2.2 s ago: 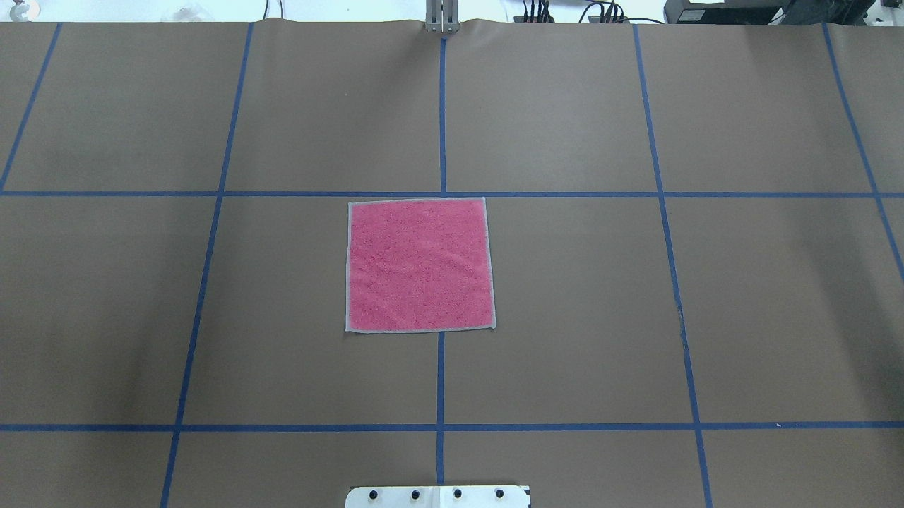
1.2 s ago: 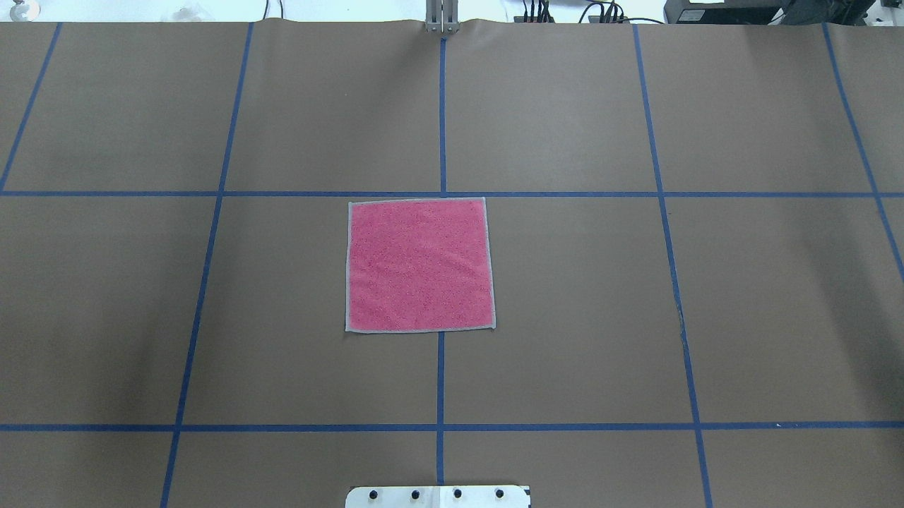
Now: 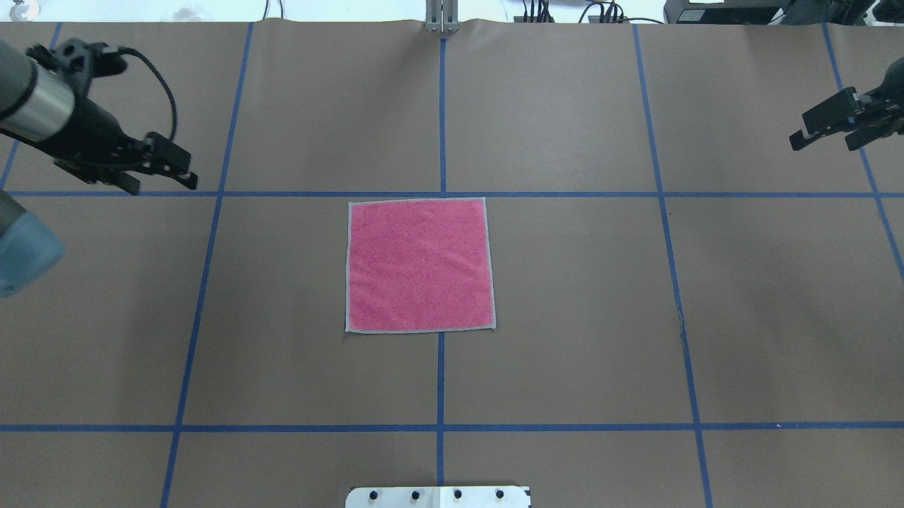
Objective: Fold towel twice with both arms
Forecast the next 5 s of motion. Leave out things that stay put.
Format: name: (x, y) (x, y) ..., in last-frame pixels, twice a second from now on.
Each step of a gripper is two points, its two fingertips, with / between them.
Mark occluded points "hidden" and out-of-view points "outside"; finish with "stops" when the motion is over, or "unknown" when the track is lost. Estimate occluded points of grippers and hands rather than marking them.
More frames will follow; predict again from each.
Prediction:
robot's left gripper: (140, 188)/(194, 184) (265, 251)/(317, 235) (323, 309)/(374, 292) (335, 321)/(383, 305) (340, 322)/(382, 308) (346, 324)/(381, 313) (345, 326)/(380, 315) (345, 328)/(378, 318) (348, 329)/(376, 320) (361, 326)/(365, 325) (365, 324)/(365, 324)
robot's right gripper: (791, 146)/(843, 146) (699, 173)/(749, 182) (660, 191)/(707, 202) (648, 189)/(695, 200) (647, 189)/(694, 200) (647, 189)/(694, 201) (647, 189)/(694, 201) (647, 190)/(695, 201) (648, 189)/(695, 201) (649, 189)/(696, 201) (640, 191)/(688, 203)

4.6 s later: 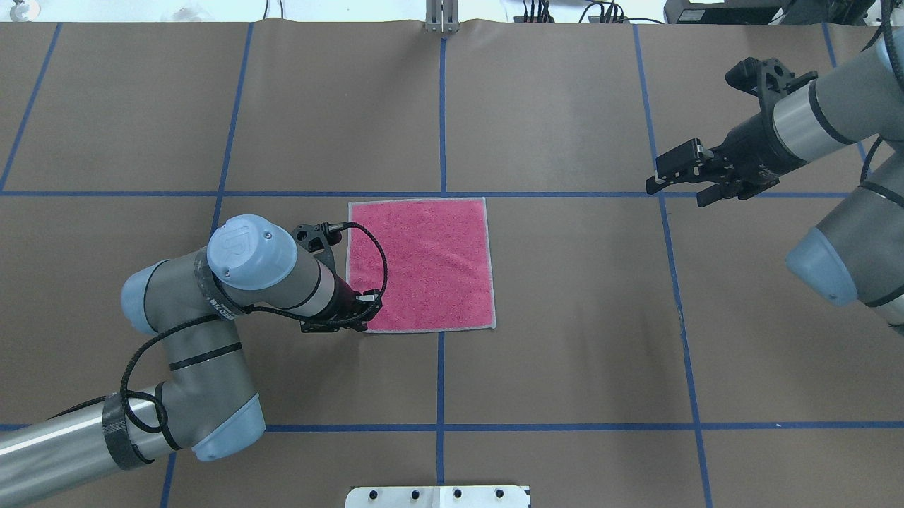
robot's right gripper: (649, 189)/(696, 201) (630, 193)/(678, 207) (543, 241)/(593, 255) (474, 290)/(522, 303) (463, 301)/(509, 313) (464, 305)/(506, 315) (467, 307)/(506, 316) (468, 307)/(506, 316) (471, 310)/(504, 318) (471, 312)/(502, 319) (478, 314)/(493, 318)

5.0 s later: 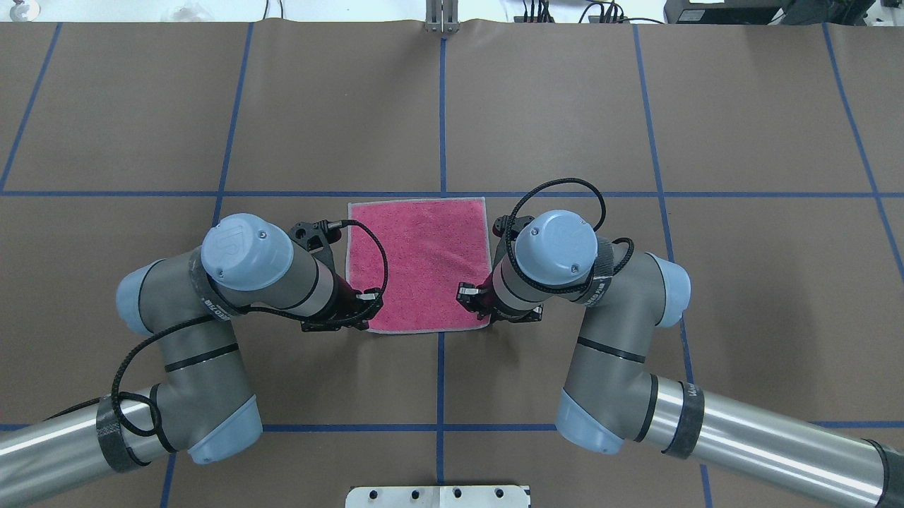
pink and grey towel: (420, 265) (420, 268) (422, 272) (423, 265) (423, 252) (422, 246) stops
robot's left gripper: (365, 324)/(365, 324) (366, 323)/(366, 323) (371, 322)/(371, 322) (369, 303)/(370, 302) (355, 268)/(356, 268) (352, 264)/(352, 264) (360, 258)/(360, 258) (357, 248)/(358, 248) (356, 245)/(356, 245) (359, 243)/(360, 243) (362, 241)/(363, 241)
robot's right gripper: (478, 314)/(493, 318) (481, 319)/(482, 320) (476, 318)/(476, 318) (481, 302)/(482, 303) (488, 282)/(488, 282) (492, 267)/(493, 268) (486, 250)/(486, 251) (482, 237)/(483, 238) (487, 231)/(487, 231) (483, 228)/(484, 229) (481, 226)/(481, 226)

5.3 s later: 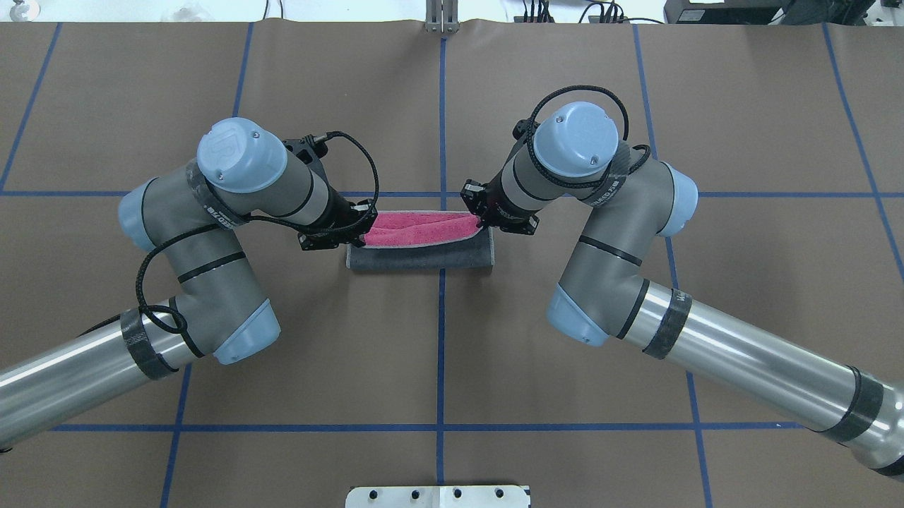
robot's left gripper: (361, 242)/(361, 242) (359, 241)/(360, 241) (357, 239)/(368, 234) (339, 241)/(384, 220) (347, 238)/(392, 215) (359, 238)/(402, 216) (371, 239)/(414, 217) (383, 234)/(426, 212) (396, 226)/(439, 204) (409, 220)/(451, 197) (413, 208)/(455, 185)
robot's right gripper: (481, 224)/(482, 224) (483, 218)/(483, 218) (474, 207)/(496, 219) (465, 194)/(510, 220) (482, 178)/(528, 203) (508, 164)/(554, 189) (519, 161)/(565, 186) (523, 158)/(569, 183) (529, 156)/(575, 181) (536, 153)/(582, 177) (538, 151)/(584, 175)

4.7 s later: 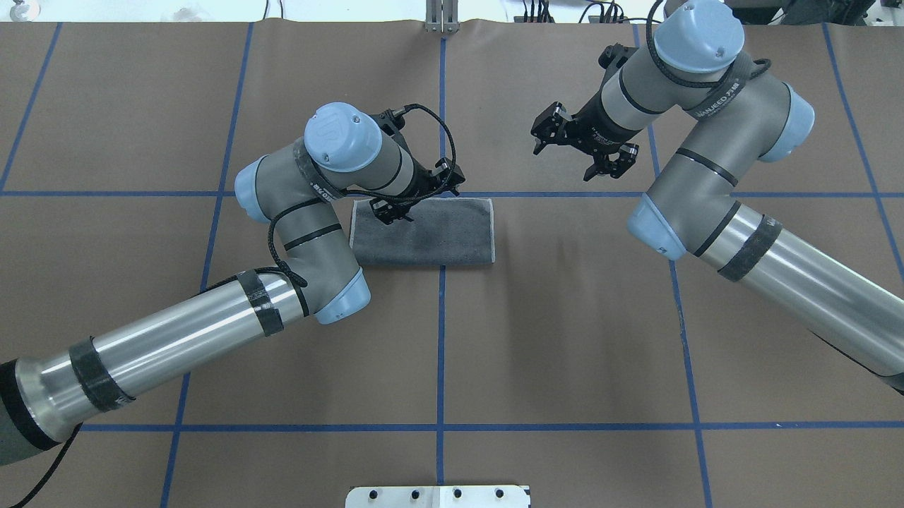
pink and grey towel: (421, 231) (421, 231) (421, 231) (421, 231) (421, 231) (421, 231) (421, 231) (421, 231) (420, 231) (418, 236) (413, 266)
robot's left gripper: (412, 216)/(454, 193) (407, 191)/(449, 166) (381, 155)/(424, 129) (346, 155)/(388, 128) (341, 157)/(383, 130) (338, 160)/(380, 134) stops
robot's right gripper: (538, 152)/(584, 176) (536, 151)/(582, 175) (513, 169)/(559, 196) (476, 227)/(523, 250) (470, 254)/(516, 273) (464, 250)/(510, 267) (467, 246)/(506, 260) (469, 246)/(506, 260) (480, 251)/(490, 255) (481, 252)/(481, 252) (448, 303)/(448, 303)

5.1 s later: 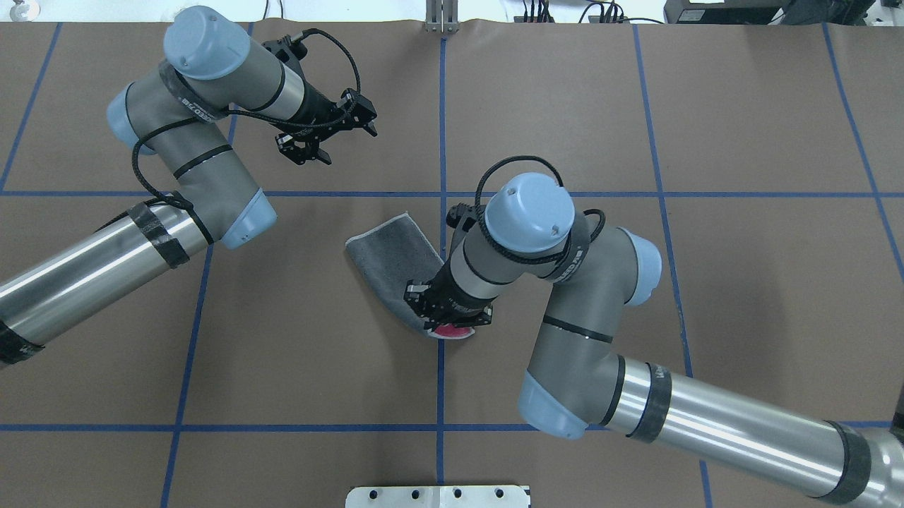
pink and grey towel: (410, 278) (394, 308) (394, 315) stops
robot's left gripper: (331, 160)/(373, 134) (325, 155)/(367, 129) (320, 157)/(362, 132) (296, 179)/(338, 151) (298, 240)/(339, 204) (335, 340)/(378, 306) (354, 398)/(398, 366) (359, 405)/(398, 377) (362, 404)/(397, 378) (367, 401)/(393, 381) (384, 391)/(386, 390)
robot's right gripper: (431, 322)/(431, 322) (382, 355)/(382, 355) (355, 320)/(392, 332) (433, 224)/(486, 247) (549, 187)/(599, 199) (582, 186)/(632, 189) stops

